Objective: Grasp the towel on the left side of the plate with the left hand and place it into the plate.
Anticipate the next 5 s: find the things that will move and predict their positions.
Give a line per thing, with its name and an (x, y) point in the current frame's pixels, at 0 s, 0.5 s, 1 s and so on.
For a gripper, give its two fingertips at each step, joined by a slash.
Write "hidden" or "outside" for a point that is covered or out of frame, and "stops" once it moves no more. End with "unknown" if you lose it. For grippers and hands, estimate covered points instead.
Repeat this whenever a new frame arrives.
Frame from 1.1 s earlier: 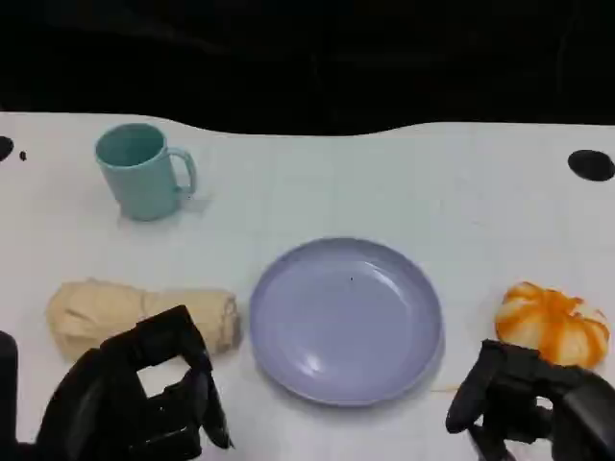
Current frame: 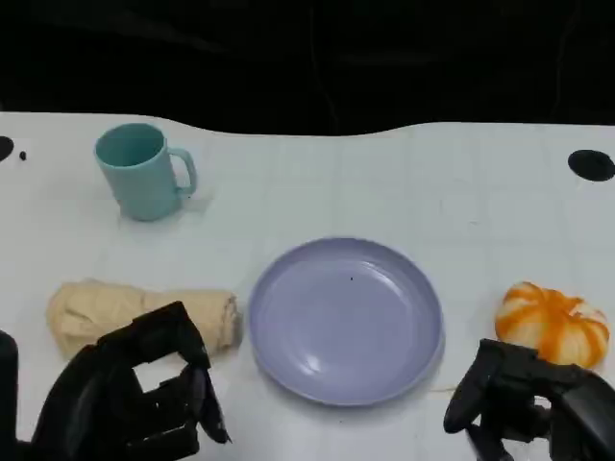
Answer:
rolled beige towel: (142, 321) (142, 321) (142, 321) (142, 321) (142, 321) (142, 314) (141, 310) (134, 316) (176, 277) (273, 267) (309, 284)
left black robot gripper: (198, 369)/(208, 366) (215, 350)/(227, 312) (236, 367)/(220, 248) (216, 371)/(209, 237) (190, 375)/(195, 267) (170, 357)/(181, 275) (161, 337)/(179, 277) (154, 338)/(166, 273) (192, 304)/(211, 237) (286, 307)/(309, 235) (319, 326)/(350, 234)

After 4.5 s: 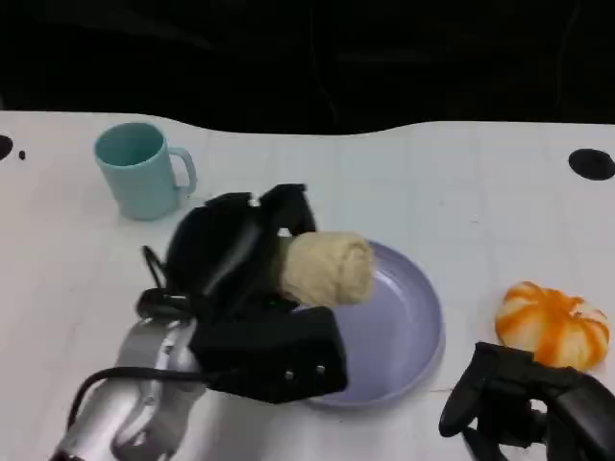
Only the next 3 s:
rolled beige towel: (273, 267) (309, 284) (346, 302) (346, 297) stops
left black robot gripper: (286, 307)/(309, 235) (319, 326)/(350, 234) (353, 344)/(390, 233) (335, 335)/(369, 197) (276, 320)/(313, 241) (218, 349)/(253, 333) (210, 386)/(229, 381)

